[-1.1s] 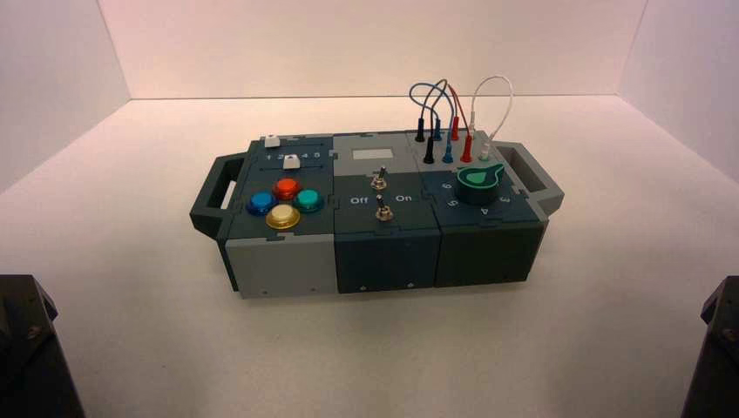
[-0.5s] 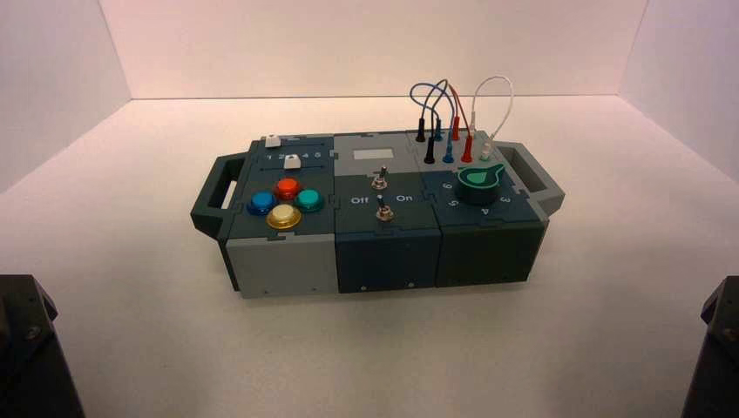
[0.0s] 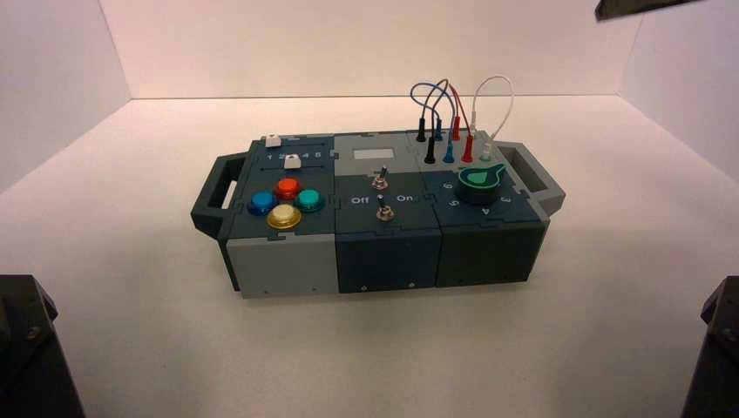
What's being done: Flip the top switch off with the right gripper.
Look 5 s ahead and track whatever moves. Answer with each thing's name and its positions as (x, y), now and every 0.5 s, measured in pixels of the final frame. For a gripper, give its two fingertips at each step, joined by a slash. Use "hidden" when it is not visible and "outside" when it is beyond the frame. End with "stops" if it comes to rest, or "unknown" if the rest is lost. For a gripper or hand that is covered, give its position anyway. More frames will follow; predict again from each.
left gripper: outside (156, 72)/(164, 69) (189, 130)/(197, 126) (213, 169)/(220, 166) (224, 181)/(231, 179) stops
right gripper: (595, 14)/(598, 21) (573, 40)/(576, 47) (555, 60)/(559, 67) (531, 76)/(536, 82) (505, 96)/(511, 101) (481, 122)/(487, 126) (458, 148)/(463, 151) (438, 165)/(443, 167) (420, 176)/(426, 177) (403, 182)/(408, 183) (387, 183)/(392, 184)

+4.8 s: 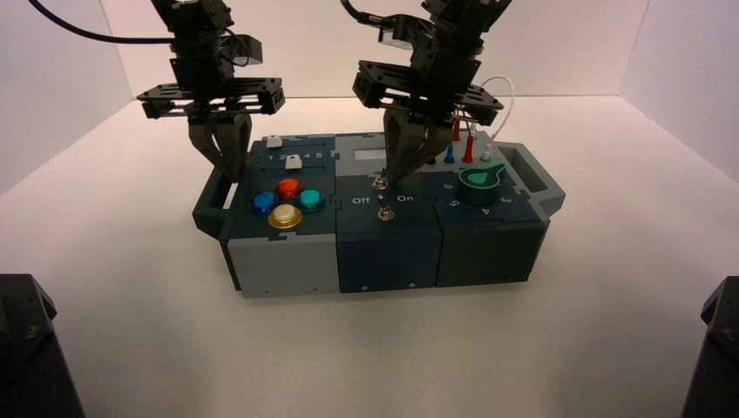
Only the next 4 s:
control box with handles: (379, 209) (379, 209) (379, 209) (379, 209) (375, 210) (368, 217) (369, 226) (369, 234) (369, 239)
metal toggle switch: (380, 179) (380, 179) (380, 179) (380, 179) (376, 180) (368, 187) (367, 194) (367, 200) (366, 204)
right gripper: (388, 184)/(394, 185) (385, 182)/(390, 184) (386, 185)/(391, 186) (385, 186)/(390, 187) (381, 185)/(387, 186) (371, 187)/(376, 188) (357, 188)/(363, 189) (343, 189)/(350, 190) (335, 189)/(342, 191)

